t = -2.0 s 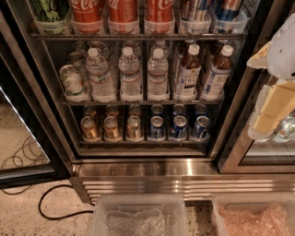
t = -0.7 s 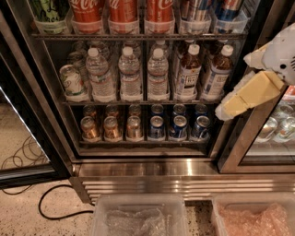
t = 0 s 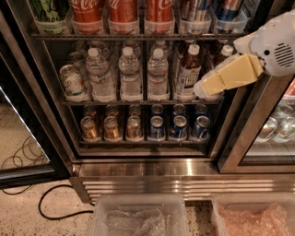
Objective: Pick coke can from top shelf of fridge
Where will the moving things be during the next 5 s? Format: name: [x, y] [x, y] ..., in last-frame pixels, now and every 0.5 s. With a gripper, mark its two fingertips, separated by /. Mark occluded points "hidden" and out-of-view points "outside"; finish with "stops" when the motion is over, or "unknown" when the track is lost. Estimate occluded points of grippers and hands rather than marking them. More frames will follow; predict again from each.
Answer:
robot gripper: [197, 91]/[235, 43] [191, 88]/[232, 41] [169, 80]/[216, 35] [140, 70]/[192, 31] [124, 64]/[179, 29] [109, 60]/[168, 28] [88, 57]/[153, 28] [75, 55]/[142, 27] [73, 57]/[139, 25] [71, 59]/[137, 22] [75, 64]/[137, 24]

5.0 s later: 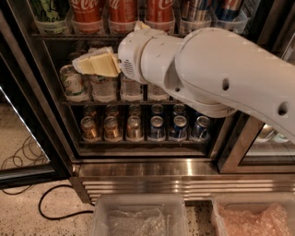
robot gripper: [75, 64]/[137, 24] [83, 58]/[145, 21] [86, 42]/[149, 10] [87, 39]/[148, 9] [88, 30]/[140, 5] [90, 32]/[137, 9] [93, 33]/[134, 12] [97, 36]/[142, 13] [101, 33]/[144, 9] [99, 28]/[142, 6] [96, 23]/[139, 3]

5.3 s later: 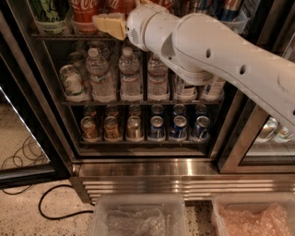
red Coca-Cola can: [123, 11] [123, 11] [123, 11] [123, 11] [124, 9] [123, 8] [122, 7] [121, 6] [121, 3] [120, 1] [122, 0]
robot gripper: [95, 20]/[137, 1] [96, 18]/[138, 0] [98, 15]/[140, 0] [101, 13]/[139, 0] [107, 9]/[136, 0] [107, 9]/[136, 0] [106, 9]/[136, 0] [105, 7]/[135, 0] [104, 3]/[134, 0] [103, 0]/[133, 0] [106, 0]/[136, 0]

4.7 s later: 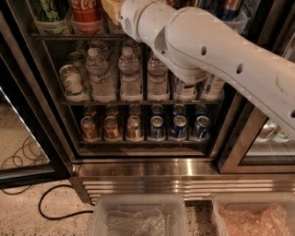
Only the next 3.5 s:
red Coca-Cola can: [120, 0] [123, 0] [124, 0] [124, 0] [121, 0] [112, 7] [113, 15] [114, 25]
robot gripper: [104, 0]/[134, 0] [107, 0]/[136, 0] [109, 0]/[139, 0] [109, 0]/[138, 0] [104, 0]/[134, 0] [95, 10]/[128, 1] [96, 19]/[129, 3] [99, 31]/[132, 14]

